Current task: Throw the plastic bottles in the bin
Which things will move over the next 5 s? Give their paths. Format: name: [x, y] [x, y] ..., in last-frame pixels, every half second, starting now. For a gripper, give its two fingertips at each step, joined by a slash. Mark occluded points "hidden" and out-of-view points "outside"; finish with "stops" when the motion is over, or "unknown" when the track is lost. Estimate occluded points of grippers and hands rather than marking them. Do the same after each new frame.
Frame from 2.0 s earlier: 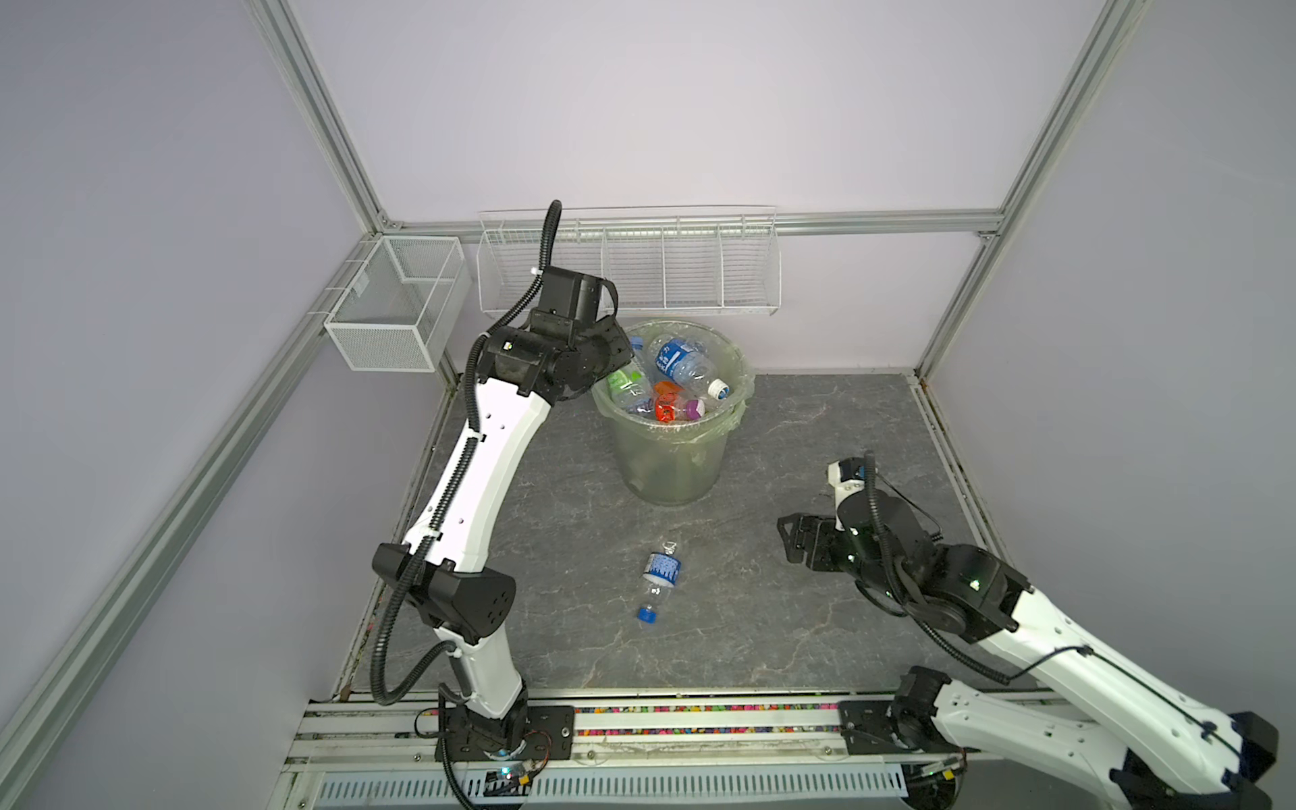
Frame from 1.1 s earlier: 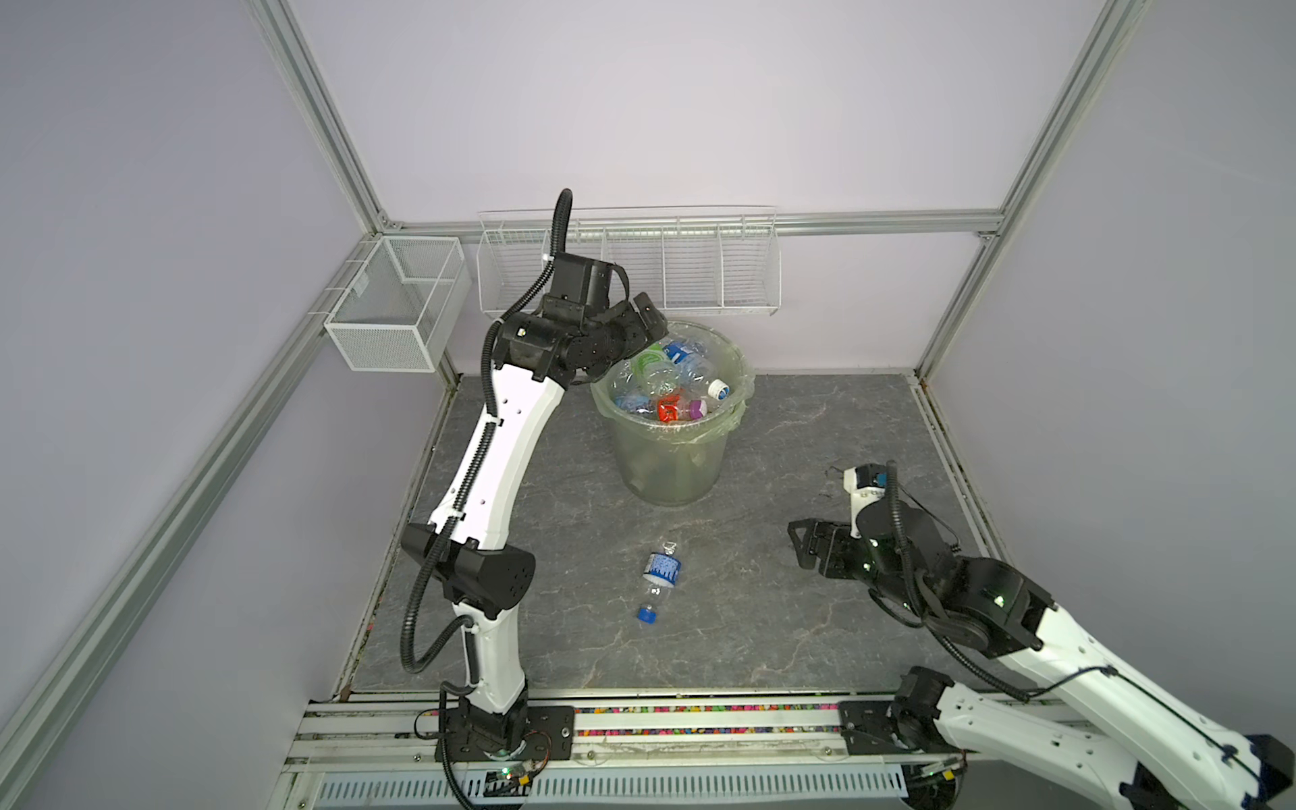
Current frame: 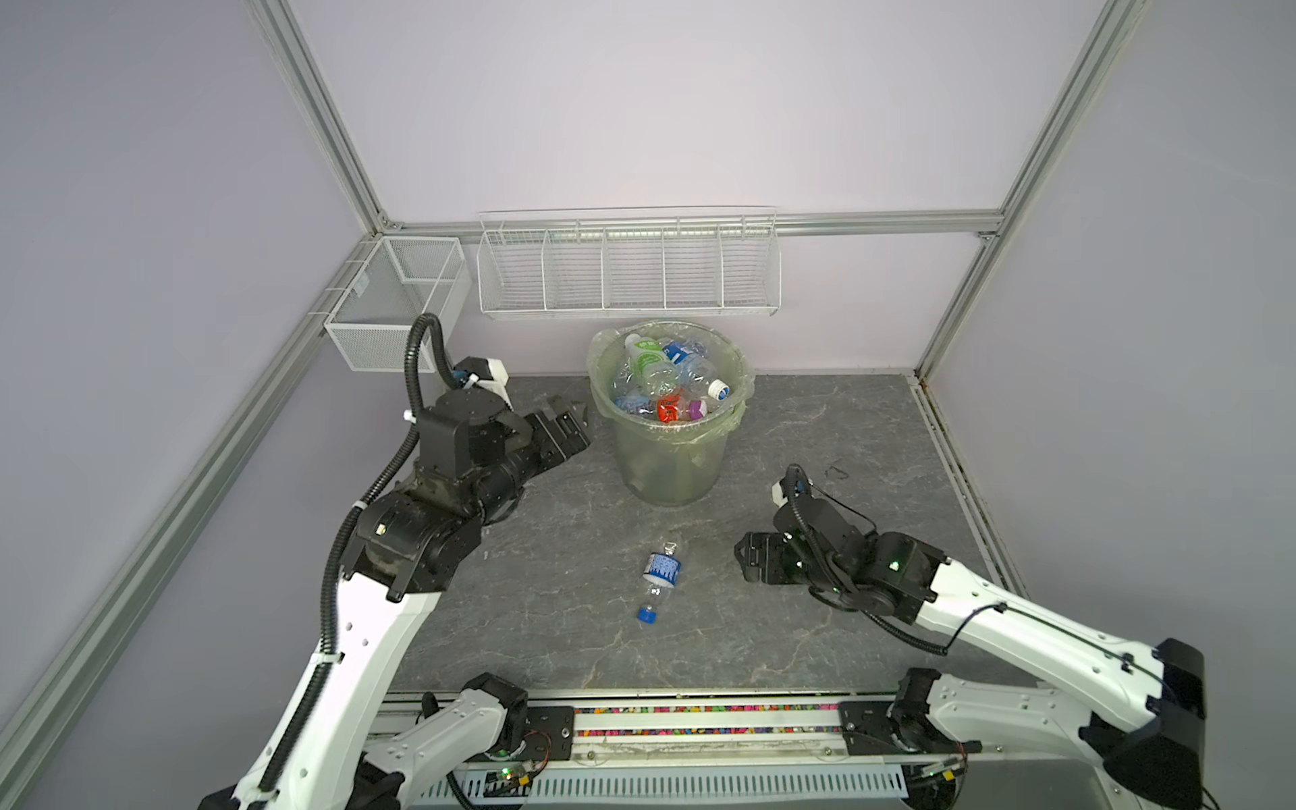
clear bottle with green label: [650, 364] [650, 364] [650, 364] [650, 364] [650, 364] [650, 364] [648, 366] [644, 368] [636, 370] [625, 378] [624, 379]
bottle with blue label and cap: [660, 577] [660, 577] [661, 578] [668, 578] [680, 555] [752, 457] [756, 382] [689, 350] [674, 359] stops
left gripper: [573, 401]/[589, 439] [565, 465]/[573, 507] [546, 504]/[557, 547] [537, 512]/[549, 555] [538, 511]/[549, 555] [539, 510]/[549, 555] [537, 510]/[547, 554] [535, 508]/[545, 553] stops
right gripper: [743, 579]/[739, 539] [699, 580]/[697, 538] [657, 586]/[663, 549] [647, 595]/[674, 573] [666, 577]/[692, 556] [741, 498]/[744, 463] [746, 427]/[739, 386] [683, 382]/[680, 347] [702, 376]/[699, 332] [727, 392]/[721, 349] [781, 409]/[774, 361]

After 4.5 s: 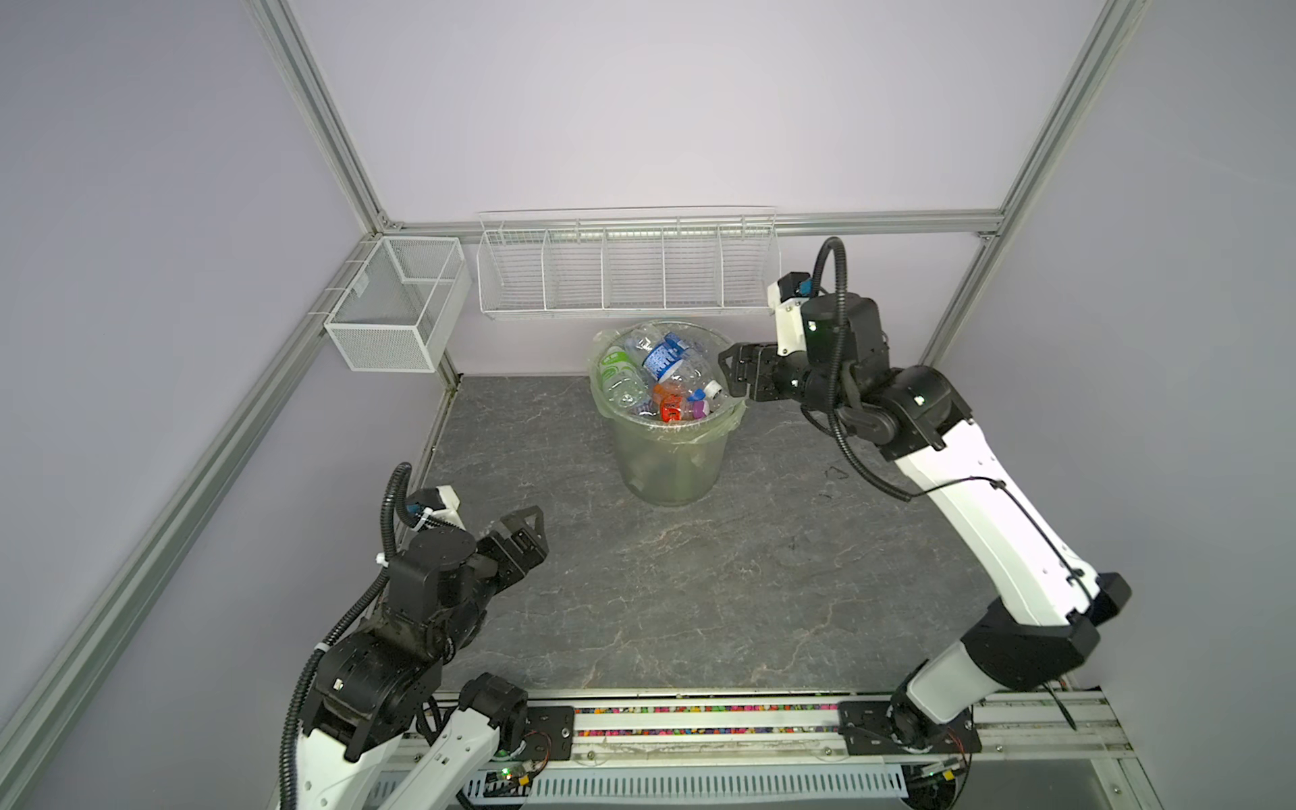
left gripper: [535, 506]/[547, 551] [535, 498]/[547, 544] [533, 488]/[548, 535] [519, 479]/[541, 527] [446, 521]/[515, 501] [444, 546]/[517, 514] [448, 551]/[526, 524] [452, 552]/[536, 533] [456, 542]/[544, 531] [460, 530]/[543, 517] [474, 520]/[548, 508]
right gripper: [729, 393]/[723, 350] [784, 411]/[778, 361] [845, 447]/[845, 393] [887, 516]/[897, 465] [904, 572]/[926, 527] [875, 553]/[947, 543] [866, 545]/[944, 544] [860, 539]/[937, 541] [850, 521]/[926, 522] [847, 507]/[919, 508] [841, 500]/[907, 499]

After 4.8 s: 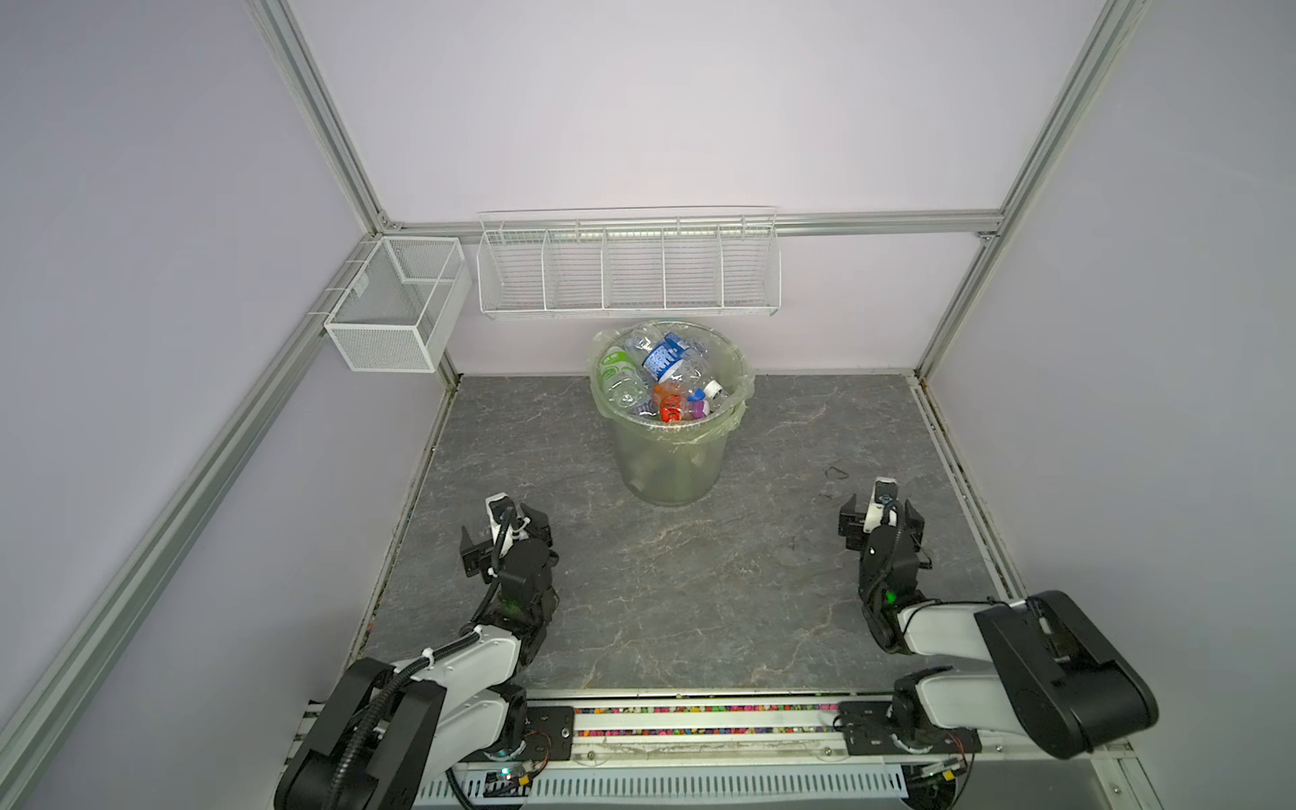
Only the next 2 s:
left gripper: [464, 526]/[543, 512] [486, 512]/[555, 502] [484, 486]/[547, 474] [486, 473]/[543, 468] [488, 474]/[545, 470]
right gripper: [844, 502]/[913, 502] [836, 498]/[899, 496] [859, 464]/[915, 468] [847, 479]/[906, 475] [846, 480]/[905, 476]

